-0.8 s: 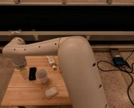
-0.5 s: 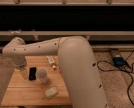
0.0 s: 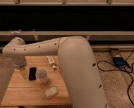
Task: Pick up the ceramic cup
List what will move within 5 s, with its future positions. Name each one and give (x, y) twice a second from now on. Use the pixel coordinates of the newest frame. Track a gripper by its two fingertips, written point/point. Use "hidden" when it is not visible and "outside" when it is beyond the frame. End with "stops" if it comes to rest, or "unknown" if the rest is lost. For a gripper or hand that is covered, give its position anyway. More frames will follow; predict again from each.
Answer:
white cup: (42, 75) (42, 75) (42, 75) (42, 75) (42, 75) (42, 75) (43, 75) (42, 76) (39, 76) (37, 75) (38, 76)
black smartphone: (32, 74) (32, 74) (32, 74) (32, 74) (32, 74) (32, 74) (32, 74) (32, 74) (31, 74) (29, 74) (29, 74)
robot's right gripper: (20, 67)/(27, 79) (20, 67)/(27, 79) (20, 67)/(27, 79) (21, 67)/(28, 79) (29, 66)/(34, 79) (39, 64)/(44, 77) (43, 63)/(47, 75) (43, 62)/(47, 74) (42, 62)/(47, 73) (39, 61)/(43, 72) (39, 62)/(43, 73)

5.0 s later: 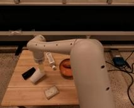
white cup: (38, 76) (40, 80) (43, 84) (43, 85) (43, 85) (43, 85) (43, 82) (43, 82) (44, 82) stops
robot's right gripper: (39, 62)/(43, 73) (43, 65)/(46, 76) (47, 69)/(46, 81) (45, 68)/(45, 81) (44, 68)/(44, 81) (39, 69)/(40, 82) (36, 74)/(38, 86) (40, 78)/(42, 91) (41, 77)/(43, 89) (42, 78)/(43, 88) (43, 82)/(43, 85)

